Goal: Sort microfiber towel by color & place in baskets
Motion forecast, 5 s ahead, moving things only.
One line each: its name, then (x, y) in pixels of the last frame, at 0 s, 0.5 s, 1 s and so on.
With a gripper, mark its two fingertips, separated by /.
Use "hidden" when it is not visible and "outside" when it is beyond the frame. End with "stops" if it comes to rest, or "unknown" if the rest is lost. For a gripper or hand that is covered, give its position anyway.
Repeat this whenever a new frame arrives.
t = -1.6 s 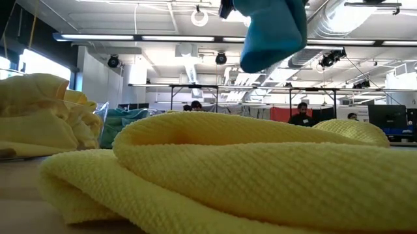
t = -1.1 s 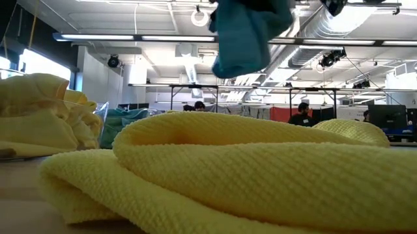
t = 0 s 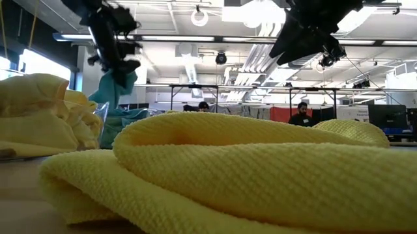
teal microfiber towel: (113, 88) (107, 100) (101, 108) (99, 111) (98, 103) (93, 98) (93, 112) (97, 114) (96, 101) (98, 88) (100, 84)
clear plastic basket of yellow towels: (44, 121) (44, 121) (44, 121) (44, 121) (44, 121) (44, 121) (44, 111) (46, 104) (49, 118) stops
robot's left gripper: (122, 86)/(123, 86) (106, 113)/(107, 113) (100, 118)/(101, 118) (95, 119)/(95, 120) (100, 111)/(98, 116) (95, 100)/(94, 102) (89, 128)/(87, 131) (91, 127)/(89, 130) (89, 115)/(87, 117) (98, 95)/(100, 96) (98, 96)/(101, 97)

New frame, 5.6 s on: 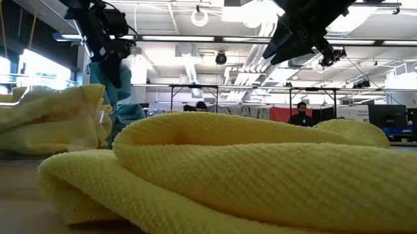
teal microfiber towel: (109, 86) (109, 86) (112, 93) (120, 95) (124, 103) (123, 112) (122, 116) (122, 114) (122, 110) (122, 112) (121, 114)
robot's left gripper: (114, 90)/(118, 87) (113, 90)/(118, 87) (113, 92)/(124, 84) (123, 71)/(137, 64) (116, 103)/(133, 98) (101, 107)/(121, 110) (98, 133)/(118, 137) (106, 99)/(127, 97) (112, 94)/(133, 90) (108, 131)/(130, 131) (111, 125)/(132, 125)

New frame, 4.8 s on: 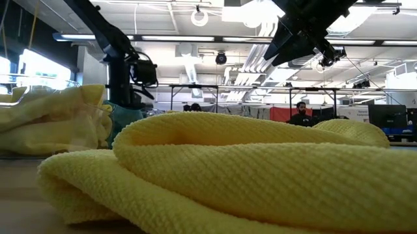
yellow microfiber towel: (181, 131) (181, 131) (181, 131) (181, 131) (181, 131) (181, 131) (181, 131) (181, 131) (181, 131) (181, 131) (180, 92)
robot's left gripper: (108, 136)/(129, 138) (114, 99)/(135, 96) (136, 77)/(157, 66) (163, 50)/(189, 30) (184, 57)/(208, 44) (192, 104)/(206, 105) (192, 125)/(199, 128) (199, 54)/(200, 54) (212, 72)/(217, 70) (183, 145)/(185, 147) (175, 54)/(175, 54)
robot's right gripper: (265, 59)/(272, 64) (267, 60)/(273, 65) (268, 62)/(275, 67) (269, 65)/(275, 69) (285, 76)/(289, 81) (302, 76)/(305, 81) (306, 73)/(308, 78) (298, 71)/(301, 74) (297, 70)/(301, 74) (299, 70)/(306, 77) (297, 65)/(304, 73)

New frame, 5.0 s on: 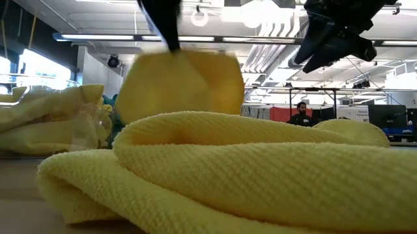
yellow microfiber towel: (180, 92) (98, 43) (63, 33) (57, 52) (52, 72) (47, 91) stops
robot's left gripper: (175, 54)/(175, 54) outside outside outside (49, 57)/(49, 57) (57, 109)/(57, 109) (48, 140)/(48, 140) (60, 129)/(60, 128) (65, 86)/(62, 82) (78, 66)/(71, 61) (29, 57)/(19, 50)

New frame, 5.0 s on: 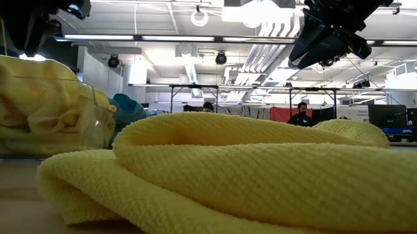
yellow microfiber towel: (47, 90) (46, 105) (47, 114) (47, 108) (48, 102) (48, 98) (47, 100) (46, 102) stops
robot's left gripper: (29, 57)/(19, 50) (28, 110)/(16, 110) (14, 138)/(1, 141) (22, 118)/(13, 119) (45, 81)/(39, 81) (75, 69)/(72, 67) (70, 112)/(66, 113) (66, 133)/(63, 135) (77, 85)/(76, 81) (93, 60)/(93, 51) (83, 45)/(87, 34)

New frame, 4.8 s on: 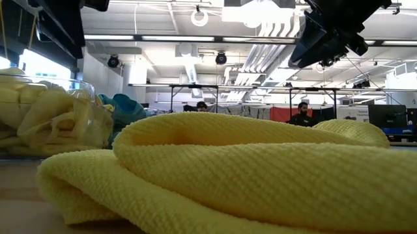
teal microfiber towel: hidden hidden hidden hidden hidden hidden (175, 64) (161, 60) (116, 71) (91, 91) (88, 102)
robot's left gripper: (81, 58)/(82, 48) (60, 27)/(71, 18) outside outside outside outside outside (163, 7)/(163, 7) (117, 37)/(117, 37) (97, 81)/(97, 81) (87, 106)/(87, 106)
robot's right gripper: (292, 62)/(299, 67) (310, 77)/(316, 79) (319, 76)/(323, 79) (320, 76)/(323, 78) (320, 76)/(323, 79) (320, 76)/(323, 78) (317, 74)/(320, 77) (314, 72)/(319, 76) (305, 64)/(312, 69) (304, 64)/(312, 70) (299, 60)/(308, 67)

